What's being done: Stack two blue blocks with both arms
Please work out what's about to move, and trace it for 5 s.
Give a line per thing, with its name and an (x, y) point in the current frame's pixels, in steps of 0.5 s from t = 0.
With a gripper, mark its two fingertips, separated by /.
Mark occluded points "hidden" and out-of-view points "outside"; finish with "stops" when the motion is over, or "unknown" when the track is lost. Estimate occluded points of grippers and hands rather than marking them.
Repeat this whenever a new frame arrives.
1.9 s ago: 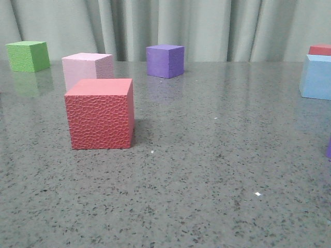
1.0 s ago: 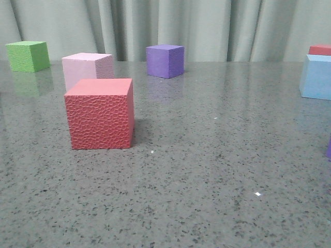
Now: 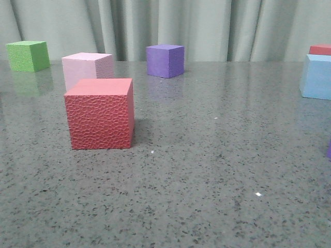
light blue block: (322, 77) (322, 77) (322, 77) (322, 77) (322, 77) (322, 77) (322, 77) (322, 75) (324, 72) (303, 53) (258, 33)
robot's right gripper: outside outside outside outside outside outside (318, 34)/outside (309, 63)/outside (310, 72)/outside (296, 45)/(329, 49) (227, 22)/(256, 28)

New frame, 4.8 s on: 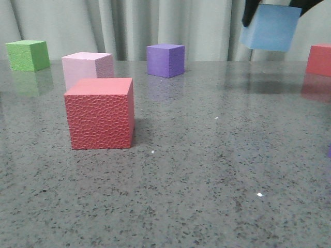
light blue block: (270, 27) (241, 42) (212, 57) (188, 69) (187, 73) (186, 76) stops
robot's right gripper: (250, 24)/(279, 29) (196, 37)/(225, 44) (168, 58)/(195, 65) (172, 69)/(200, 75) (171, 71)/(200, 78) (168, 67)/(202, 74) (163, 16)/(197, 25) outside outside outside outside

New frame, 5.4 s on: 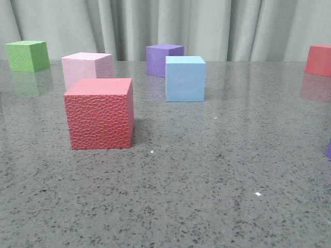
light blue block: hidden hidden hidden hidden hidden hidden hidden hidden (21, 4) (88, 0) (140, 2)

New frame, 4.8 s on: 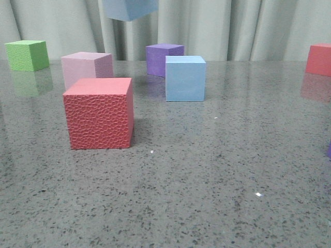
light blue block: (130, 0) (155, 4) (171, 5) (182, 6) (183, 10) (183, 19) (181, 25) (187, 26) (185, 27) (185, 34) (184, 35)
robot's left gripper: outside outside outside outside outside outside outside/(176, 4) outside/(181, 5) outside/(180, 5) (176, 11)/(181, 18) (176, 11)/(180, 19)

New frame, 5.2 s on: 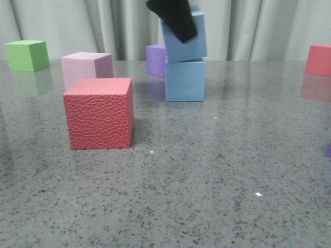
robot's left gripper: (176, 11)/(180, 19) (174, 10)/(179, 21) (173, 4)/(179, 17) outside outside outside outside outside outside outside outside

